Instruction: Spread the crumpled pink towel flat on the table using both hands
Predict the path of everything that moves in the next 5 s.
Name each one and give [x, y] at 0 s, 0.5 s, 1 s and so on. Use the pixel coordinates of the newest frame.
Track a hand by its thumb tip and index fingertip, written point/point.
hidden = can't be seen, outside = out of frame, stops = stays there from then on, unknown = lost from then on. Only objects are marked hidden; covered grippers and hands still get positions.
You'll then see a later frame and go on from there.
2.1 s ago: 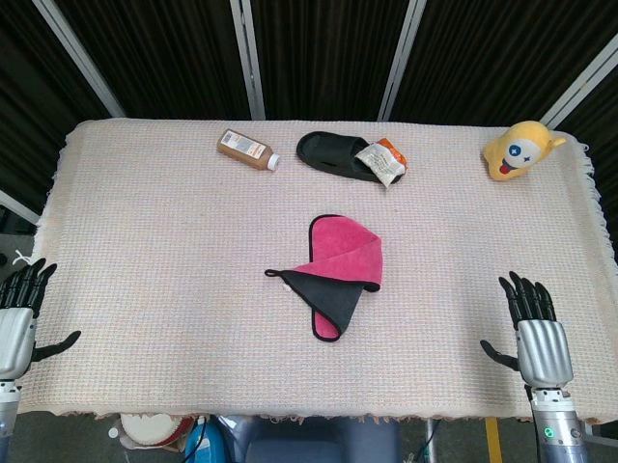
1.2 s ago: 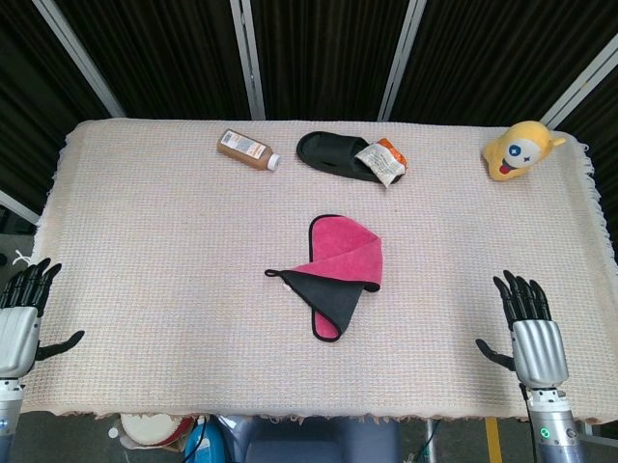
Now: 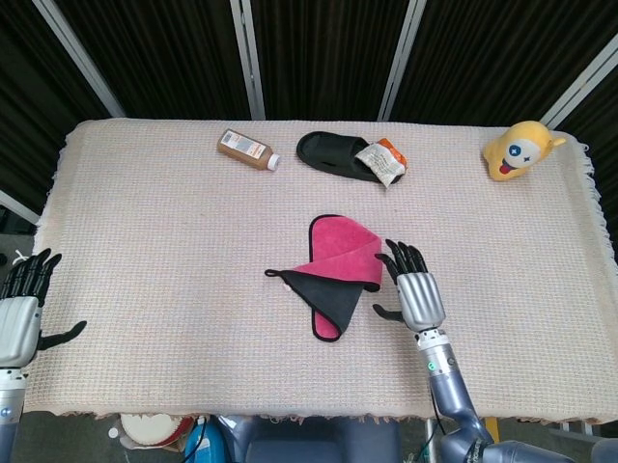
pink towel with dark backing: [338, 272] [338, 272] [339, 272] [340, 271] [340, 271] [340, 269] [337, 261] [331, 249] stops
left robot hand: [86, 322]/[61, 255] [88, 322]/[63, 256] [89, 323]/[64, 256] [91, 324]/[68, 257] [93, 325]/[70, 258] [95, 324]/[72, 256] [110, 306]/[87, 239] [139, 271]/[119, 209] [191, 241]/[184, 193] [242, 227]/[242, 193] [263, 229]/[263, 204]
right robot hand: [374, 306]/[375, 255] [369, 294]/[374, 250] [372, 283]/[378, 251] [381, 275]/[383, 256] [382, 272]/[383, 258] [379, 259]/[380, 243] [368, 230]/[366, 215] [353, 215]/[348, 200] stops

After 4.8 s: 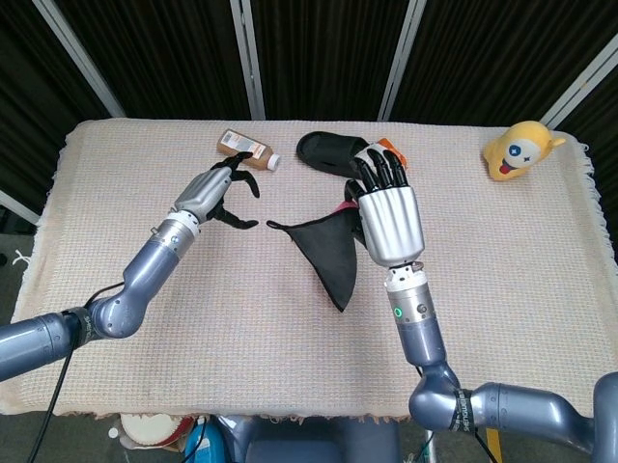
pink towel with dark backing: [329, 246] [332, 248] [334, 248] [339, 247] [340, 248] [336, 240] [343, 224] [348, 209] [350, 194] [355, 212] [353, 247]
left robot hand: [258, 223]/[258, 197] [270, 237]/[271, 214] [290, 249]/[290, 229] [297, 246]/[296, 236] [297, 245]/[295, 236] [277, 230]/[275, 222] [260, 202]/[257, 193] [266, 190]/[263, 181] [273, 176]/[270, 168] [283, 206]/[279, 200] [278, 264]/[275, 257]
right robot hand: [353, 215]/[348, 200] [352, 219]/[347, 203] [355, 219]/[349, 203] [364, 217]/[360, 200] [371, 217]/[367, 200] [388, 221]/[384, 202] [423, 228]/[409, 203] [430, 212]/[418, 186] [426, 191]/[414, 166] [423, 216]/[412, 194] [418, 265]/[414, 247]

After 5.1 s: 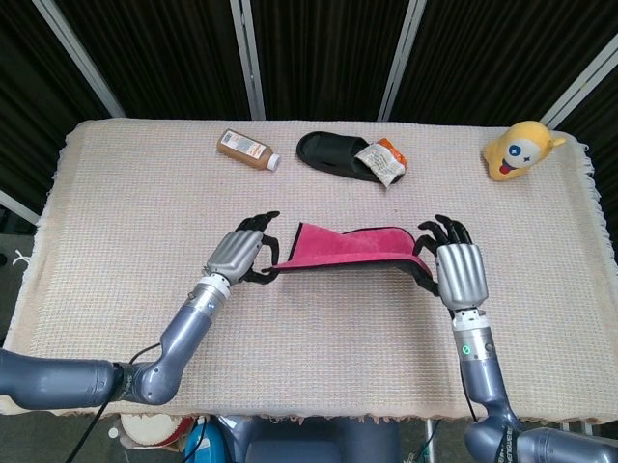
pink towel with dark backing: [352, 252] [355, 270] [357, 279] [363, 280] [367, 282] stops
left robot hand: [277, 272]/[274, 264] [279, 297]/[276, 291] [281, 312]/[278, 306] [282, 318]/[283, 306] [281, 329]/[289, 283] [281, 323]/[286, 261] [302, 302]/[305, 258] [320, 289]/[322, 260] [334, 285]/[333, 264] [336, 284]/[336, 262] [341, 284]/[342, 264]
right robot hand: [417, 271]/[414, 255] [419, 294]/[419, 280] [424, 312]/[425, 297] [429, 315]/[430, 302] [432, 322]/[434, 280] [451, 313]/[459, 260] [479, 300]/[495, 247] [490, 298]/[511, 244] [495, 297]/[518, 243] [499, 295]/[525, 241] [500, 294]/[527, 240]

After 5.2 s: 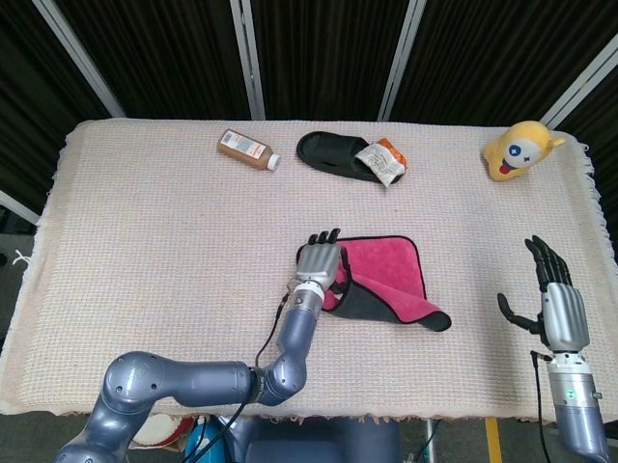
left robot hand: [348, 285]/[348, 270] [356, 290]/[355, 275] [358, 310]/[359, 288] [353, 319]/[355, 297] [356, 340]/[365, 315] [345, 349]/[364, 318] [335, 350]/[359, 318] [337, 357]/[362, 325] [343, 361]/[365, 331] [344, 359]/[363, 332] [339, 361]/[357, 337]

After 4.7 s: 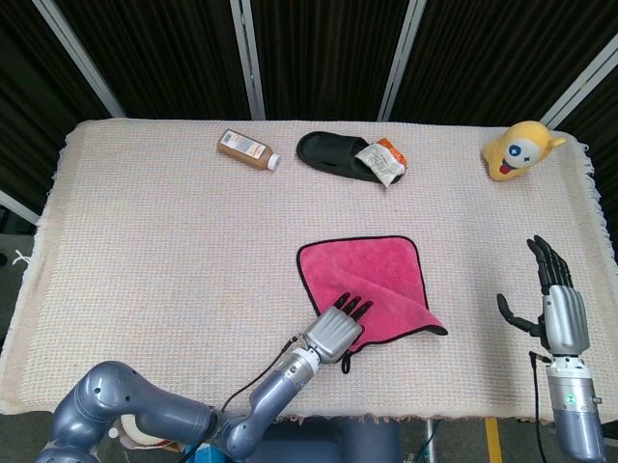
pink towel with dark backing: [368, 291] [367, 295] [366, 297] [365, 299] [365, 301] stops
left robot hand: [344, 358]/[361, 333] [337, 363]/[354, 339] [329, 364]/[347, 342] [323, 366]/[340, 346] [320, 369]/[336, 350] [316, 370]/[331, 353] [307, 374]/[341, 340] [300, 351]/[340, 307] [292, 314]/[321, 279] [289, 302]/[312, 273] [280, 300]/[303, 271]

